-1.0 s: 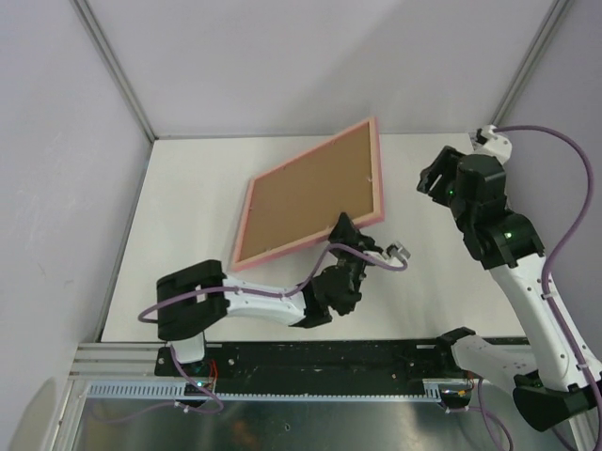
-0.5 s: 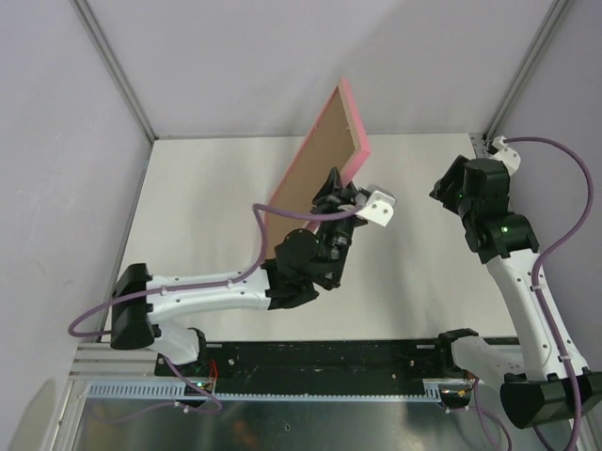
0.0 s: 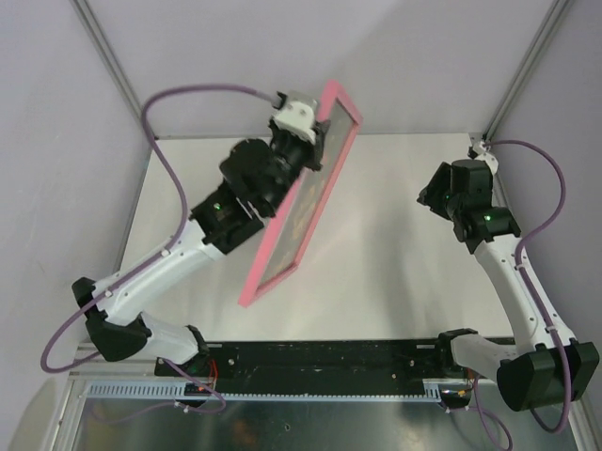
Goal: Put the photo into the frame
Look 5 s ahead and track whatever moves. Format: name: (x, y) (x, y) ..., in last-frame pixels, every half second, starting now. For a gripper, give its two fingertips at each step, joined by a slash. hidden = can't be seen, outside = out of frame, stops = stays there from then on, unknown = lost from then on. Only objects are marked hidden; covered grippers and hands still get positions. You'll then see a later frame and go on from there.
pink picture frame with sunflower photo: (301, 195) (274, 191) (278, 212) (282, 234) (286, 256) (287, 258) (287, 258) (294, 257) (312, 253) (322, 248) (325, 245)
robot's left gripper: (318, 114)/(326, 118) (255, 112)/(260, 110) (249, 165)/(251, 162) (251, 181)/(256, 175) (247, 204)/(259, 189) (209, 211)/(225, 199) (211, 245)/(211, 245) (234, 243)/(234, 243) (252, 243)/(252, 243) (261, 236)/(261, 236) (265, 231)/(265, 231)
robot's right gripper: (423, 193)/(441, 203) (409, 205)/(425, 214) (389, 219)/(403, 227) (369, 227)/(385, 235) (361, 231)/(377, 238) (355, 236)/(372, 242) (356, 252)/(357, 252) (359, 247)/(359, 247) (373, 234)/(373, 234) (381, 229)/(381, 229) (385, 229)/(385, 229)

